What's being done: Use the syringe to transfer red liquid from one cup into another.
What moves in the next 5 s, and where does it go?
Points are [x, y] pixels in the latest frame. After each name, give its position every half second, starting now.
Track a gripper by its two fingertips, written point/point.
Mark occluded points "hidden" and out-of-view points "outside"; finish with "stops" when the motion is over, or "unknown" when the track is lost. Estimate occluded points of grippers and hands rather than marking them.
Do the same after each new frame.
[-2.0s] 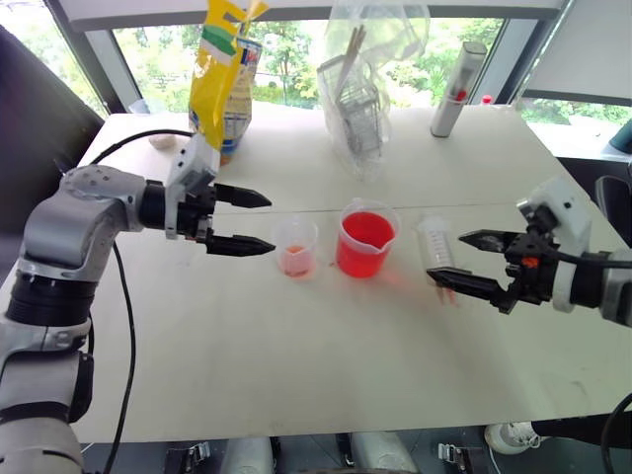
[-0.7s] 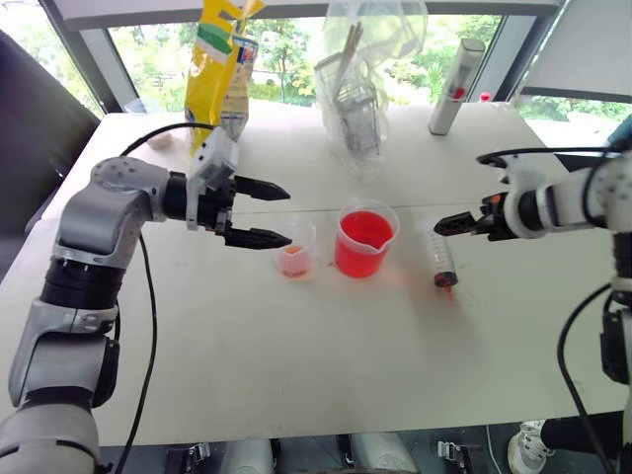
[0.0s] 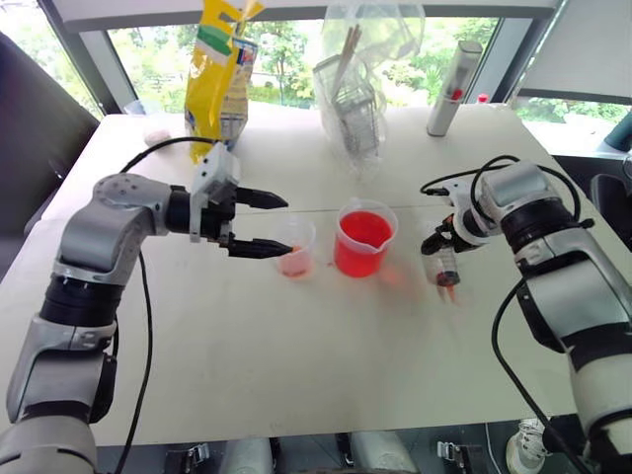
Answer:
clear plastic syringe: [440, 252] [448, 218] [405, 115] [378, 176] [372, 180] [367, 185] [371, 183] [373, 183] [373, 182] [359, 189] [368, 172]
left gripper: [289, 204]/[294, 250] [293, 193]/[298, 237] [309, 177]/[311, 221] [323, 161]/[326, 204] [355, 144]/[358, 168] [379, 132]/[384, 139] [384, 126]/[389, 133] [388, 119]/[392, 125] [389, 116]/[393, 121] [389, 73]/[404, 110] [312, 75]/[330, 114]
right gripper: [422, 252]/[434, 235] [425, 212]/[436, 202] [379, 111]/[413, 102] [356, 174]/[386, 165] [351, 179]/[381, 170] [346, 185]/[375, 175] [351, 183]/[380, 173] [353, 185]/[382, 176] [353, 187]/[382, 178] [339, 202]/[367, 192] [348, 180]/[377, 169]

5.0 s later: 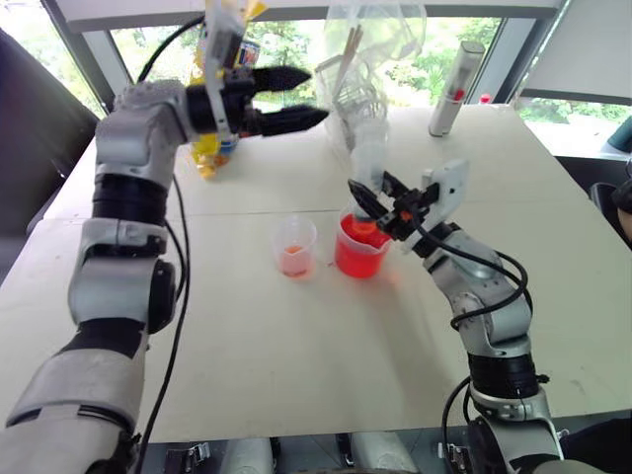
clear plastic syringe: [368, 172] [340, 120] [296, 152] [299, 175] [298, 179] [296, 184] [292, 191] [289, 199] [292, 185] [328, 194] [388, 212]
left gripper: [312, 75]/[330, 114] [284, 106]/[301, 143] [262, 97]/[278, 134] [265, 77]/[275, 116] [303, 108]/[311, 127] [306, 127]/[308, 134] [304, 140]/[306, 148] [301, 151]/[303, 159] [282, 145]/[298, 178] [268, 160]/[279, 200] [268, 185]/[275, 226]
right gripper: [348, 180]/[377, 169] [313, 141]/[348, 124] [275, 166]/[305, 152] [279, 185]/[307, 171] [278, 191]/[305, 176] [276, 192]/[303, 178] [272, 197]/[298, 182] [270, 201]/[296, 187] [274, 191]/[300, 173] [308, 196]/[332, 182] [367, 212]/[384, 201]

